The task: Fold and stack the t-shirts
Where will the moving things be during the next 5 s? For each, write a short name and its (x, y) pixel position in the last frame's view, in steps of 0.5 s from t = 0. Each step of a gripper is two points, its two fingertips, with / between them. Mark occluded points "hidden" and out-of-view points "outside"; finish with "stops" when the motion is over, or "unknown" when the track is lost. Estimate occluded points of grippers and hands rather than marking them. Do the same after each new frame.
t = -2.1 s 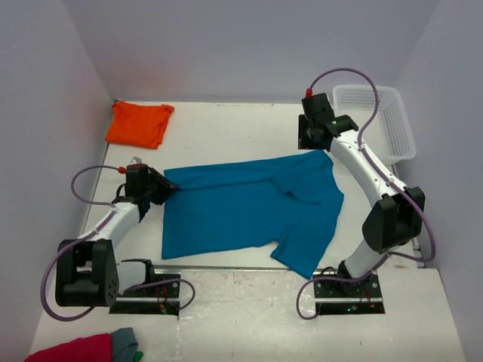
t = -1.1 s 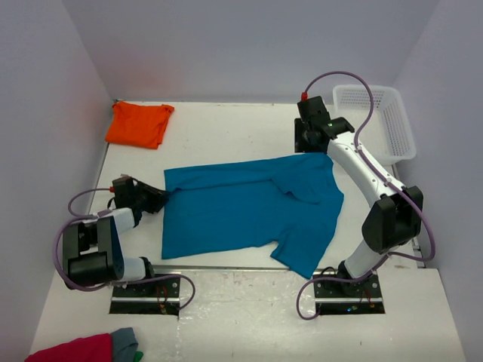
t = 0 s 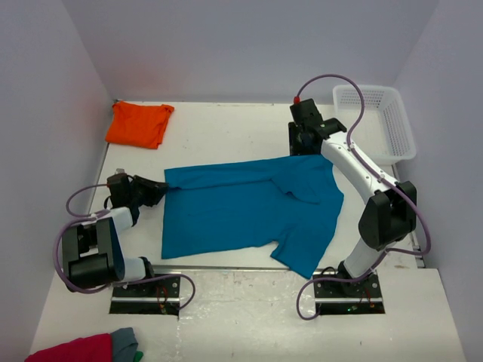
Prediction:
teal t-shirt: (254, 207) (254, 207) (254, 207) (254, 207) (254, 207) (254, 207) (252, 206) (246, 203) (239, 200) stops
robot's left gripper: (166, 188)/(167, 184) (167, 188)/(168, 187) (160, 186)/(160, 186) (165, 197)/(167, 194) (160, 173)/(161, 172) (183, 172)/(183, 172) (180, 175)/(180, 175) (174, 169)/(174, 169) (170, 160)/(170, 160) (169, 146)/(181, 138) (172, 138)/(186, 133)
robot's right gripper: (296, 152)/(306, 151) (296, 152)/(306, 151) (295, 152)/(306, 152) (295, 152)/(305, 151) (294, 150)/(302, 150) (287, 149)/(287, 149) (286, 148)/(286, 148) (288, 151)/(288, 151) (297, 147)/(298, 147) (289, 165)/(303, 166) (280, 255)/(292, 255)

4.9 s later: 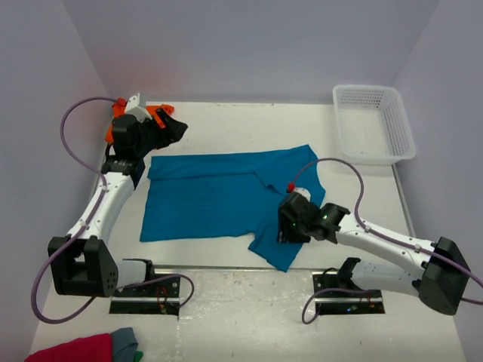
robot's left gripper: (171, 131)/(186, 126) (180, 151)/(195, 147) (184, 157)/(198, 153) (182, 160)/(196, 156) (156, 200)/(171, 192) (149, 231)/(159, 223) (134, 243)/(144, 234) (134, 244)/(143, 236) (138, 241)/(144, 236) (141, 240)/(145, 236) (147, 238)/(147, 237)
robot's right gripper: (278, 239)/(289, 239) (283, 273)/(294, 274) (286, 269)/(296, 272) (287, 268)/(287, 268) (264, 256)/(264, 256) (264, 255)/(264, 255) (269, 255)/(269, 255) stops

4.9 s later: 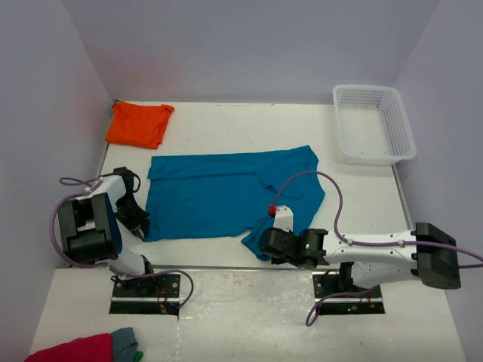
teal t-shirt: (235, 198) (236, 198) (237, 195) (237, 194) (237, 191) (236, 187) (235, 183) (236, 181) (238, 180) stops
robot's left gripper: (144, 240)/(147, 237) (149, 235)/(149, 235) (149, 219)/(149, 219) (146, 213)/(146, 213) (145, 212)/(145, 212) (140, 210)/(140, 210) (134, 203)/(134, 203) (134, 196)/(134, 196) (140, 184)/(140, 184) (145, 179)/(145, 179) (145, 175)/(145, 175)
robot's right gripper: (272, 253)/(272, 253) (271, 252)/(271, 252) (272, 241)/(272, 241) (278, 222)/(278, 222) (307, 208)/(307, 208) (316, 196)/(316, 196) (320, 190)/(320, 190) (316, 183)/(316, 183) (319, 179)/(319, 179) (318, 175)/(318, 175) (316, 171)/(316, 171)

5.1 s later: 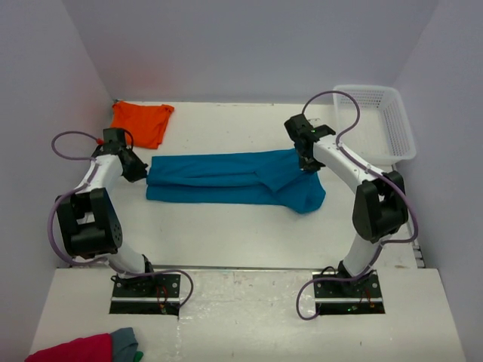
robot's left gripper: (145, 175)/(145, 175) (147, 172)/(148, 172) (153, 135)/(172, 126) (180, 162)/(180, 162) (182, 162)/(182, 162) (183, 164)/(183, 164) (183, 165)/(183, 165) (183, 165)/(183, 165) (183, 166)/(184, 166) (184, 167)/(184, 167) (189, 169)/(189, 169)
robot's right gripper: (316, 170)/(316, 170) (313, 163)/(313, 163) (297, 115)/(315, 116) (290, 166)/(299, 167) (270, 170)/(282, 171) (267, 169)/(277, 170) (273, 175)/(283, 176) (268, 175)/(275, 176) (269, 176)/(269, 176) (261, 148)/(268, 148) (288, 159)/(303, 159)

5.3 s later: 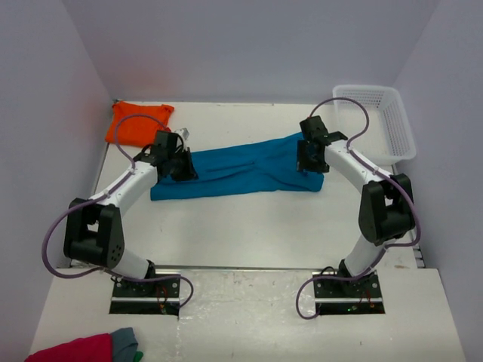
robot's left gripper: (197, 177)/(197, 177) (198, 181)/(198, 181) (198, 192)/(198, 192) (183, 185)/(184, 185) (151, 189)/(154, 187) (148, 176)/(156, 170) (149, 172)/(156, 168) (151, 171)/(156, 167) (150, 174)/(155, 170) (152, 175)/(155, 173) (154, 172)/(154, 172)
robot's right gripper: (303, 171)/(317, 171) (301, 173)/(311, 174) (301, 178)/(301, 178) (299, 179)/(309, 180) (298, 140)/(309, 142) (301, 138)/(311, 139) stops

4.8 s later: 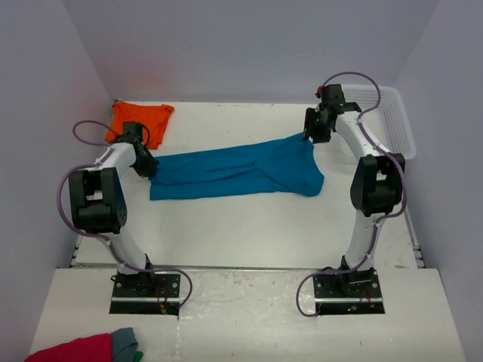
teal t-shirt: (241, 169) (241, 169) (241, 169) (241, 169) (241, 169) (241, 169) (241, 172) (237, 185) stops
robot's right gripper: (303, 140)/(313, 142) (296, 149)/(304, 151) (293, 144)/(300, 148) (284, 141)/(292, 144) (274, 152)/(274, 152) (271, 162)/(271, 162) (273, 175)/(273, 175) (269, 190)/(269, 190) (275, 177)/(281, 178) (295, 182)/(301, 184) (295, 182)/(299, 184)

